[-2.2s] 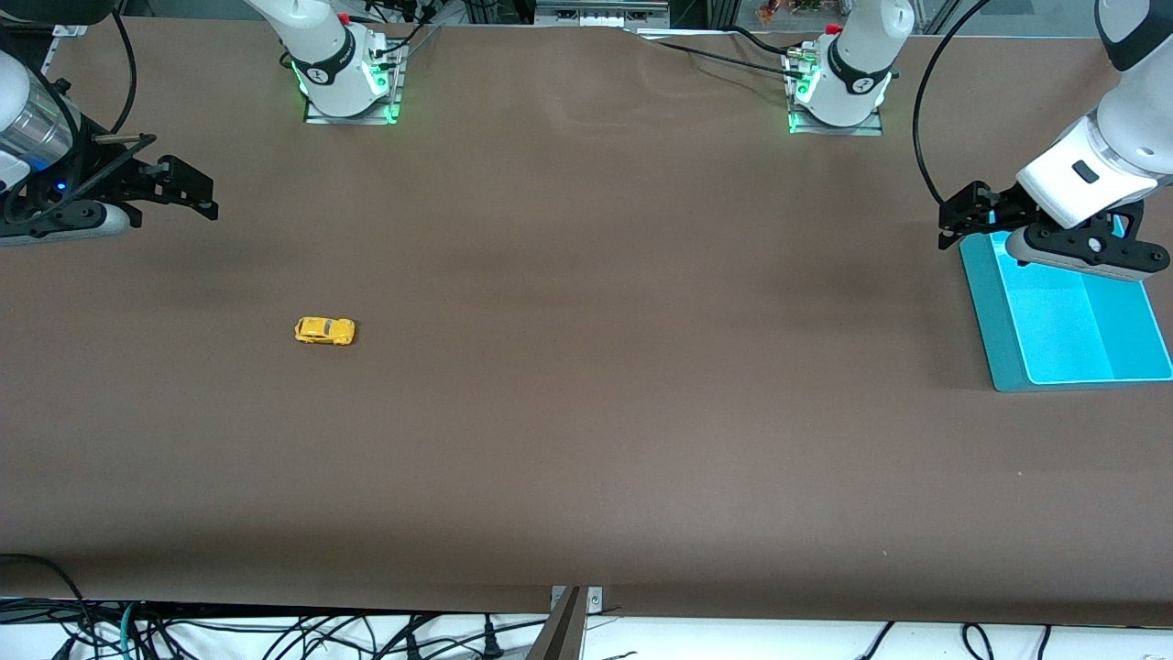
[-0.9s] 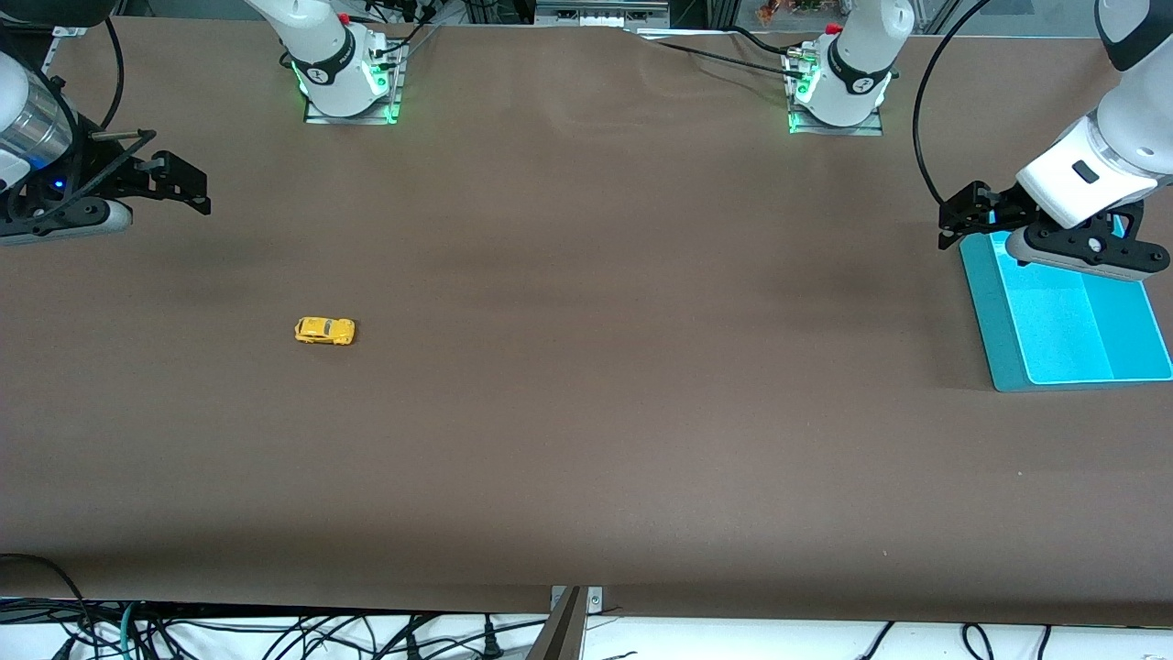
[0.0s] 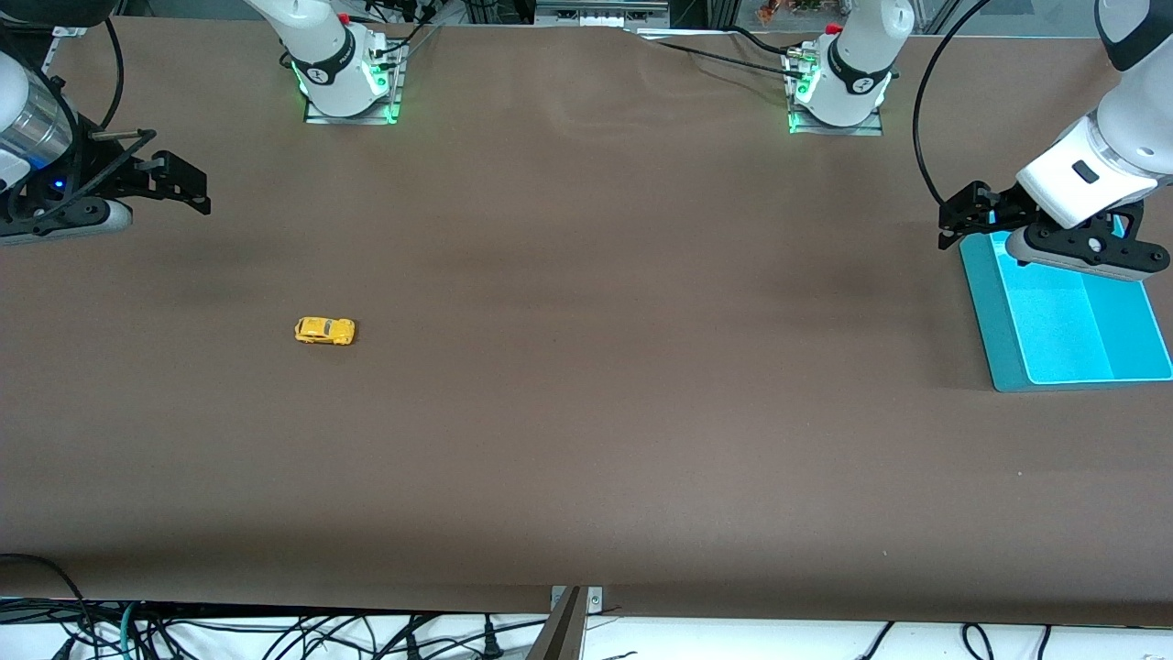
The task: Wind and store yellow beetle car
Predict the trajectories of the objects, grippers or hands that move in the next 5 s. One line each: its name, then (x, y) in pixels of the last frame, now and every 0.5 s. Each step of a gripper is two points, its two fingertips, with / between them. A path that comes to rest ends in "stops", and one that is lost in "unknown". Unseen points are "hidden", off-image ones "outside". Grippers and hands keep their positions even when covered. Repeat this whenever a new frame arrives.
robot's right gripper: (133, 217)/(204, 208) (133, 216)/(204, 207) (134, 215)/(205, 206) (134, 214)/(205, 205) (135, 214)/(205, 205) (154, 224)/(221, 215) (213, 262)/(272, 251) (267, 289)/(312, 259) (297, 316)/(324, 274) (299, 337)/(315, 294) (300, 343)/(316, 301)

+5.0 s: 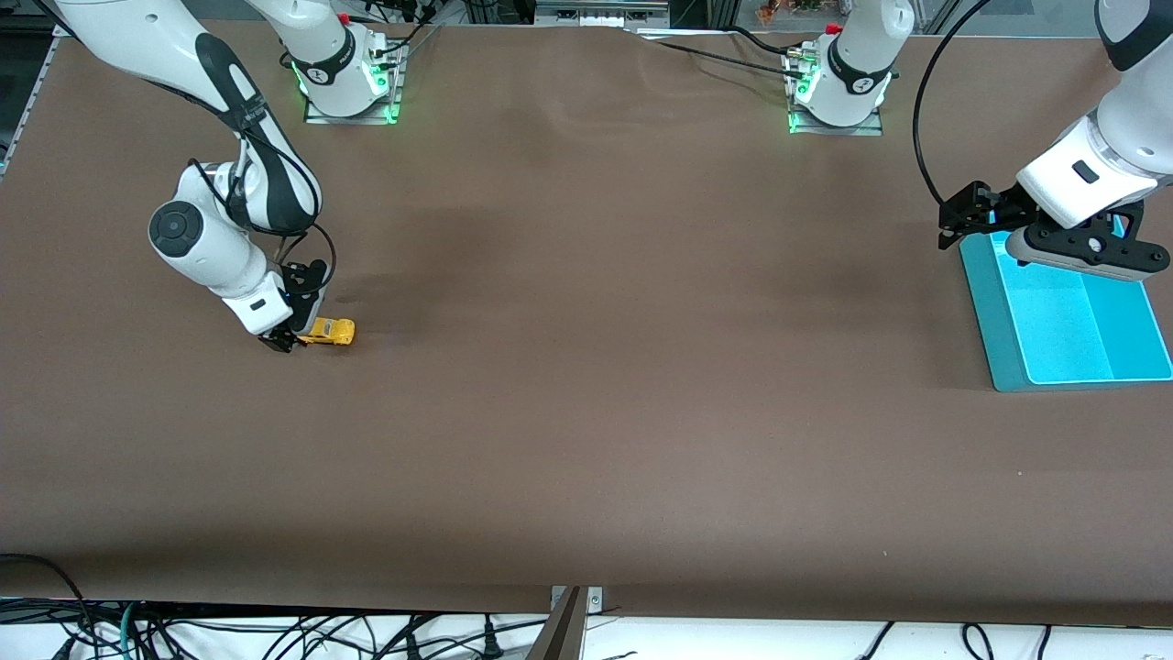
yellow toy beetle car: (324, 330) (332, 331) (341, 329) (336, 329) (321, 330) (290, 331) (262, 332) (270, 332) (278, 332) (417, 324) (617, 311)
robot's right gripper: (300, 343)/(316, 301) (312, 337)/(319, 317) (326, 337)/(330, 317) (325, 337)/(329, 317) (306, 338)/(309, 319) (270, 340)/(273, 320) (229, 341)/(233, 322) (216, 342)/(220, 323) (232, 353)/(237, 322) (212, 371)/(222, 323) (162, 346)/(188, 292)

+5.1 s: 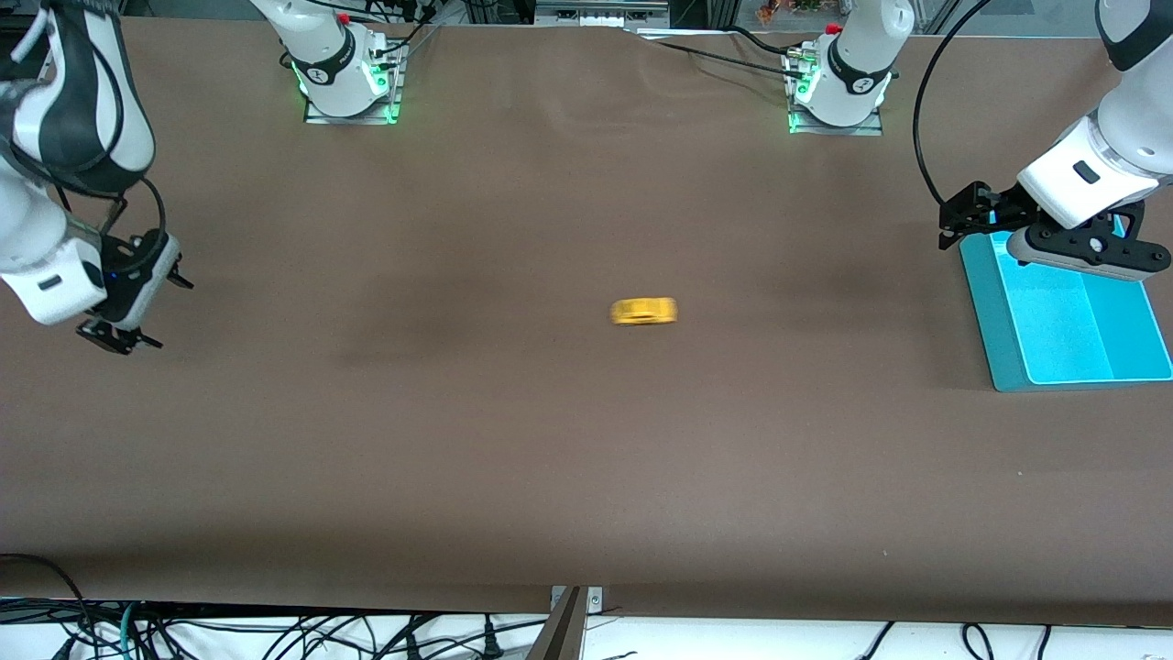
yellow toy beetle car: (643, 310) (849, 298) (887, 295) (913, 293) (938, 292) stops
robot's left gripper: (943, 245)/(1013, 260) (943, 245)/(1013, 260) (933, 248)/(1001, 264) (930, 233)/(993, 253) (945, 230)/(1000, 264) (953, 234)/(992, 278) (957, 250)/(981, 296) (950, 260)/(966, 305) (928, 267)/(941, 310) (929, 281)/(936, 311) (924, 291)/(928, 314)
robot's right gripper: (156, 341)/(184, 287) (108, 289)/(160, 241) (94, 239)/(165, 214) (98, 209)/(166, 197) (126, 204)/(193, 199) (139, 206)/(206, 201) (128, 206)/(197, 202) (117, 207)/(188, 204) (96, 206)/(169, 204) stops

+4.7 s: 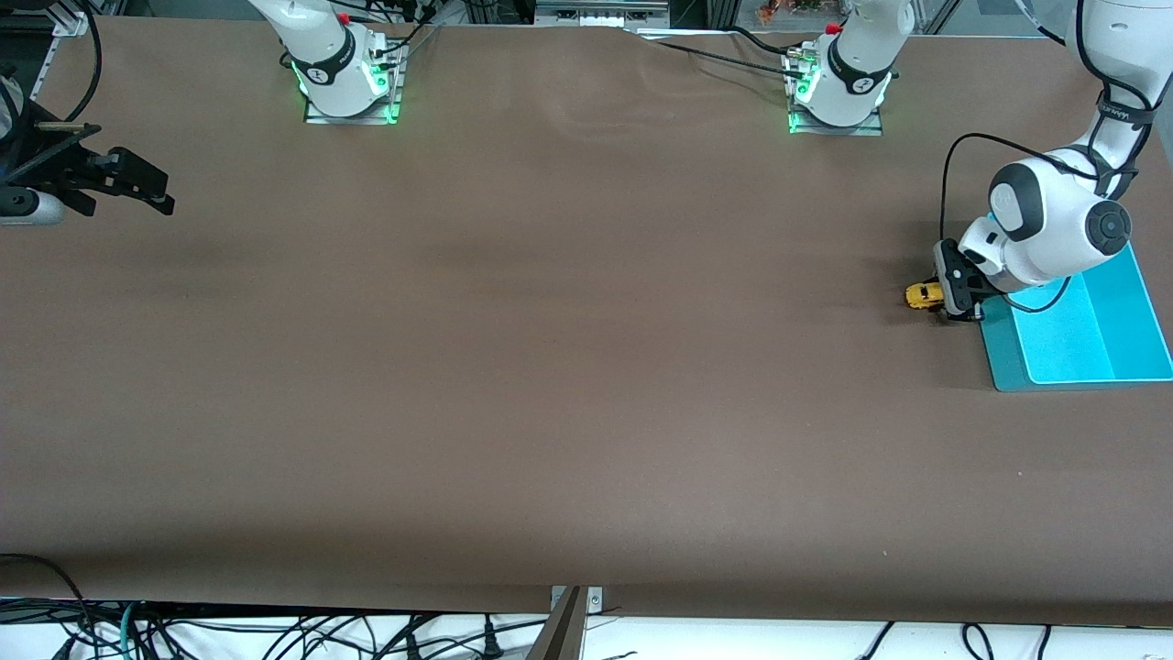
yellow toy beetle car: (935, 295) (936, 292) (1020, 285) (1080, 284) (1068, 295) (1056, 307) (1048, 313) stops
robot's left gripper: (927, 289)/(932, 311) (928, 286)/(932, 311) (1021, 284)/(1025, 313) (1072, 281)/(1075, 307) (1046, 299)/(1049, 326) (1075, 289)/(1080, 337) (1077, 269)/(1096, 324) (1016, 274)/(1060, 322) (950, 273)/(1015, 298) (954, 255)/(1021, 256) (955, 249)/(1022, 250)

